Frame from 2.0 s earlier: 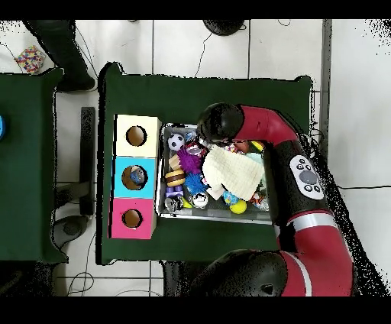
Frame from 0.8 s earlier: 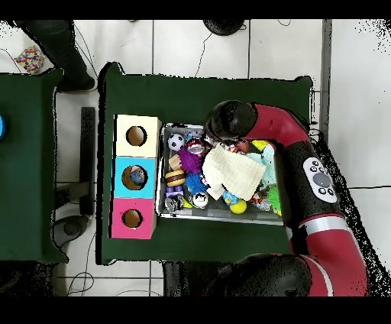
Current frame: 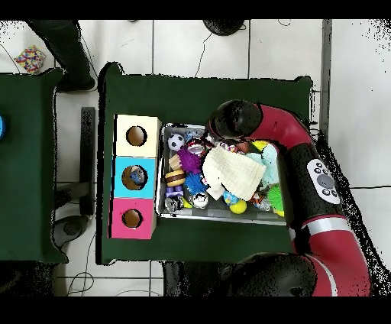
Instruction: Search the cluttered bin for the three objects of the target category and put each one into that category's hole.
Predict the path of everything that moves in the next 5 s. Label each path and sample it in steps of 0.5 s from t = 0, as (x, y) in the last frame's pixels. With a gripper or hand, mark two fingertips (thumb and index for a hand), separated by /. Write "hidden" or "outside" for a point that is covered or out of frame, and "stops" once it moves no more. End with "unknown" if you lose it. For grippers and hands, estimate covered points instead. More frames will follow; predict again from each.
gripper: (206, 140)/(212, 130) (205, 137)/(211, 127) (203, 136)/(209, 127) (201, 140)/(206, 130) (200, 140)/(206, 131) (200, 140)/(206, 131) (200, 140)/(206, 130) (198, 133)/(204, 123) (199, 130)/(205, 121) (203, 134)/(209, 125) (209, 139)/(216, 130)

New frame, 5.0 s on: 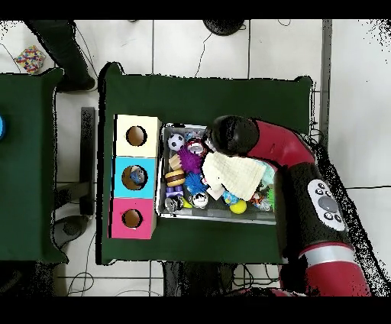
gripper: (209, 140)/(217, 130) (210, 135)/(221, 127) (208, 129)/(220, 123) (207, 134)/(219, 132) (207, 138)/(220, 138) (204, 146)/(217, 145) (203, 150)/(216, 150) (202, 147)/(214, 147) (192, 147)/(204, 148) (180, 144)/(192, 144) (177, 146)/(189, 145)

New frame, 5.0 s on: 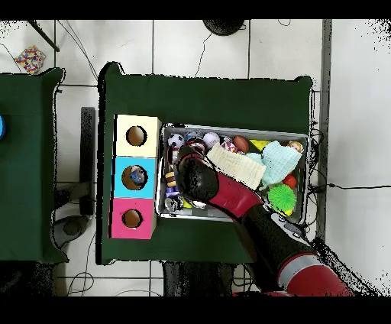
red plastic cup: hidden hidden hidden hidden hidden (9, 94) (4, 122) (2, 136) stops
human hand: outside outside outside outside outside (1, 99)/(12, 103) (0, 117)/(7, 122) (0, 128)/(8, 130) outside outside outside
gripper: (177, 146)/(189, 145) (174, 148)/(186, 147) (175, 150)/(186, 149) (176, 150)/(187, 148) (179, 142)/(191, 140) (183, 136)/(196, 133) (188, 130)/(201, 128) (188, 131)/(200, 128) (190, 133)/(201, 130) (191, 133)/(203, 130) (193, 135)/(204, 132)

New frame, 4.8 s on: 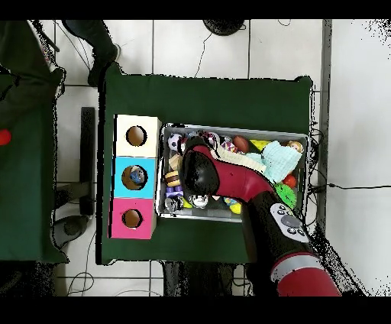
gripper: (191, 134)/(202, 131) (196, 139)/(207, 136) (191, 139)/(202, 136) (189, 139)/(200, 136) (186, 139)/(197, 136) (185, 140)/(196, 136) (191, 136)/(202, 132) (192, 134)/(203, 131) (195, 135)/(206, 132) (195, 137)/(206, 134) (192, 147)/(202, 143)

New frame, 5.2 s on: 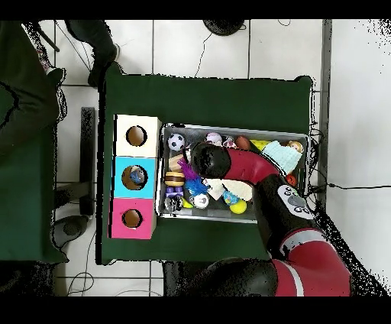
gripper: (191, 150)/(202, 146) (191, 150)/(200, 146) (196, 147)/(196, 147) (197, 147)/(197, 147) (201, 146)/(201, 146) (203, 144)/(203, 144) (193, 143)/(193, 143) (189, 140)/(189, 140) (184, 145)/(184, 145) (176, 149)/(186, 143) (182, 149)/(192, 143)

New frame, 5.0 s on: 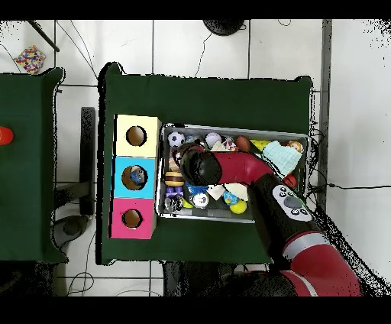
gripper: (181, 149)/(191, 143) (187, 149)/(196, 143) (186, 149)/(196, 144) (193, 147)/(203, 142) (201, 139)/(210, 132) (213, 140)/(222, 135) (211, 137)/(221, 133) (209, 138)/(219, 133) (199, 136)/(210, 131) (188, 140)/(198, 137) (185, 148)/(195, 143)

